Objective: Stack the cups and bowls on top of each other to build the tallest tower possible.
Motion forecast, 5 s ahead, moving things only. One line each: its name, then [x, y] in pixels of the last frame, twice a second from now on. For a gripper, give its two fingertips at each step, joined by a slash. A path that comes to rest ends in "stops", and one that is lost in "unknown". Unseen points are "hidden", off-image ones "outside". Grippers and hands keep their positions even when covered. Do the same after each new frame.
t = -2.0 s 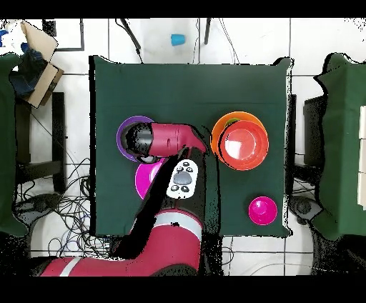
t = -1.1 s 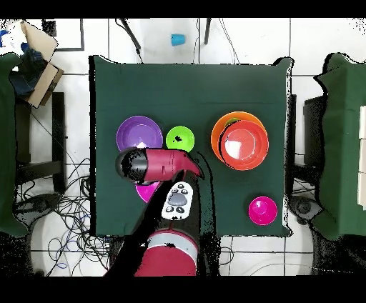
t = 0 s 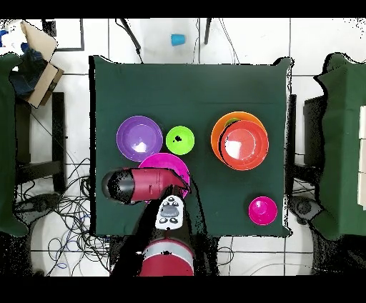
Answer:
large magenta bowl: [162, 180] [162, 180] [162, 180] [163, 180] [164, 180] [166, 180] [166, 181] [170, 182] [173, 182] [186, 173] [202, 167]
gripper: [138, 178]/[148, 182] [133, 176]/[143, 180] [130, 177]/[141, 181] [133, 175]/[144, 178] [137, 171]/[147, 174] [140, 169]/[150, 172] [143, 168]/[152, 171] [144, 168]/[151, 170] [151, 170]/[151, 170] [163, 168]/[163, 168] [177, 159]/[177, 159]

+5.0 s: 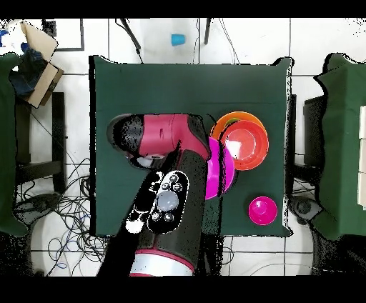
large magenta bowl: [202, 167] [210, 163] [217, 157] [222, 152] [229, 144] [241, 135] [246, 130] [244, 121] [240, 113] [240, 115] [240, 123]
gripper: [177, 159]/[177, 159] [189, 149]/[189, 149] [191, 144]/[191, 144] [187, 144]/[187, 144] [199, 128]/[199, 128] [212, 112]/[212, 112] [215, 108]/[215, 108] [215, 101]/[215, 101] [217, 87]/[217, 87] [217, 89]/[217, 89] [215, 103]/[215, 103]

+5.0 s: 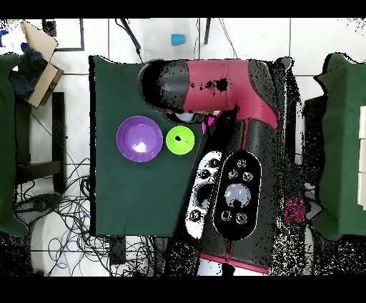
large magenta bowl: [240, 124] [245, 132] [254, 136] [254, 139] [253, 141] [252, 142] [249, 142] [246, 141] [244, 140] [244, 140] [245, 136]
gripper: [216, 104]/[216, 104] [222, 113]/[222, 113] [235, 113]/[235, 113] [236, 114]/[236, 114] [232, 120]/[232, 120] [230, 125]/[230, 125] [226, 128]/[226, 128] [223, 128]/[223, 128] [221, 126]/[221, 126] [221, 123]/[221, 123] [221, 122]/[221, 122]

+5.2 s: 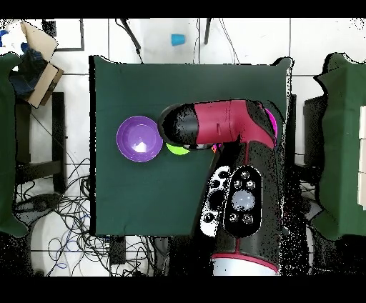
large magenta bowl: [246, 134] [247, 133] [246, 134] [245, 137] [243, 138] [243, 138] [242, 138] [245, 141] [249, 149] [252, 154] [249, 155]
gripper: [222, 123]/[222, 123] [223, 123]/[223, 123] [222, 126]/[222, 126] [220, 133]/[220, 133] [218, 134]/[218, 134] [217, 133]/[217, 133] [217, 133]/[217, 133] [220, 136]/[220, 136] [225, 144]/[225, 144] [225, 147]/[225, 147] [223, 150]/[223, 150]

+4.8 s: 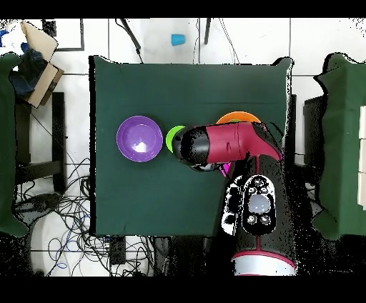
gripper: [224, 150]/[224, 150] [223, 150]/[223, 150] [224, 149]/[224, 149] [220, 148]/[220, 148] [220, 147]/[220, 147] [221, 147]/[221, 147] [220, 147]/[220, 147] [215, 145]/[225, 148] [214, 144]/[226, 148] [214, 144]/[226, 147] [216, 141]/[228, 145]

